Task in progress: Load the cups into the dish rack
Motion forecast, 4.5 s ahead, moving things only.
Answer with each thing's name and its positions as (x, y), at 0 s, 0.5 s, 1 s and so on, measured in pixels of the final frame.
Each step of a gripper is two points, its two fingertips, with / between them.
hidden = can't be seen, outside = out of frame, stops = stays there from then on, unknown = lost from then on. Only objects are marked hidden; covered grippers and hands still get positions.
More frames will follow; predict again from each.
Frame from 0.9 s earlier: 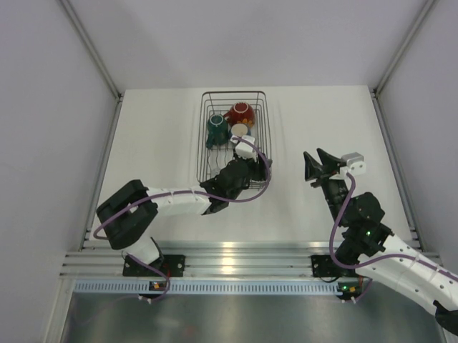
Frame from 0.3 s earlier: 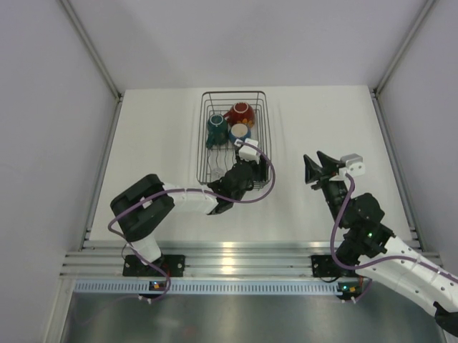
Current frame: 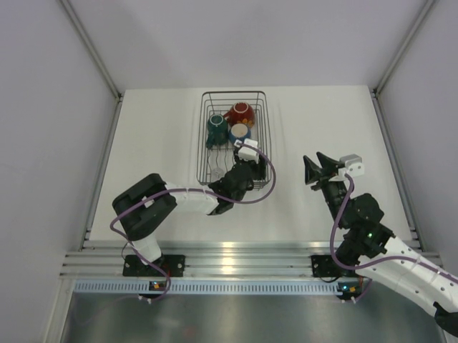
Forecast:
robot's left gripper: (253, 155)/(266, 159) (247, 157)/(260, 161) (248, 158)/(261, 161) (253, 157)/(266, 160) (251, 157)/(264, 160) (253, 154)/(266, 158) (252, 155)/(266, 159) (248, 154)/(266, 160) (246, 147)/(266, 153) (224, 123)/(247, 126)

